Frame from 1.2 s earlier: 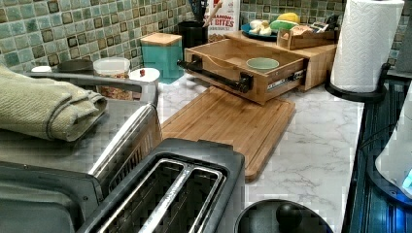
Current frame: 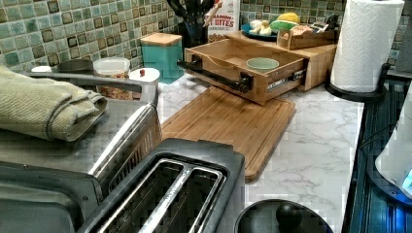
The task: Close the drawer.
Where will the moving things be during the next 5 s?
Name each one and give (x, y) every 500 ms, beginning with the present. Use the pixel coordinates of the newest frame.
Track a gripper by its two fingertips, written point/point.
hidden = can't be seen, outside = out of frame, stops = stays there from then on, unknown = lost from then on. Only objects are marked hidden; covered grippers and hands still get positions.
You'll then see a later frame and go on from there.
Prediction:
wooden drawer with black handle: (244, 67) (244, 67) (244, 67) (244, 67) (244, 67) (244, 67) (248, 66) (258, 62) (268, 59) (278, 55) (280, 55)
black robot gripper: (194, 45)/(198, 46) (193, 65)/(197, 65) (189, 74)/(193, 75) (189, 76)/(192, 77) (193, 78)/(197, 79) (197, 80)/(201, 81) (205, 78)/(208, 79) (217, 70)/(221, 71) (229, 62)/(233, 63) (242, 58)/(245, 59) (243, 59)/(247, 60)

